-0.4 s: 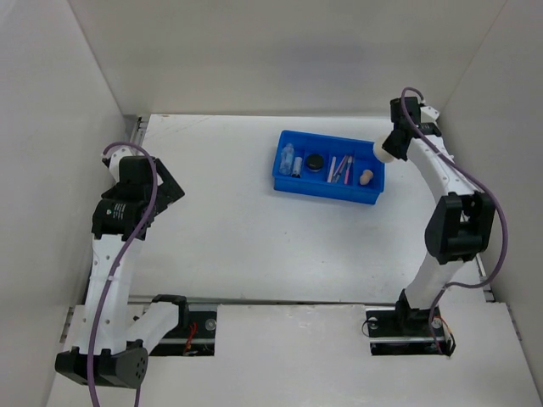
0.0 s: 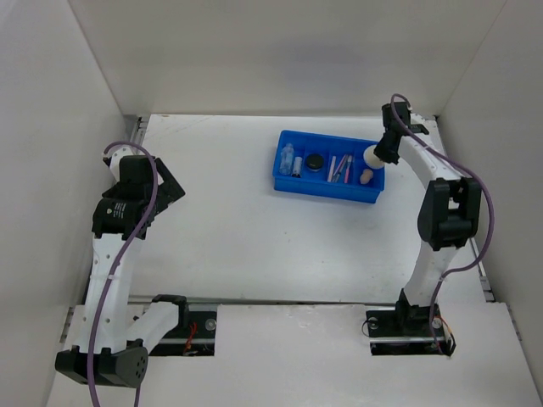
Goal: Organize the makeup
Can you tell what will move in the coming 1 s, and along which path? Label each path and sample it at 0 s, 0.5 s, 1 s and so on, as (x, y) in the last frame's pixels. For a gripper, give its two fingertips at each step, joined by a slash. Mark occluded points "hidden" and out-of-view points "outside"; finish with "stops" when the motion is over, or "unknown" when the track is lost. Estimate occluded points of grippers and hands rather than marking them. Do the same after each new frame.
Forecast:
robot's right gripper: (384, 159)/(384, 159) (369, 158)/(379, 163) (388, 134)/(413, 151)

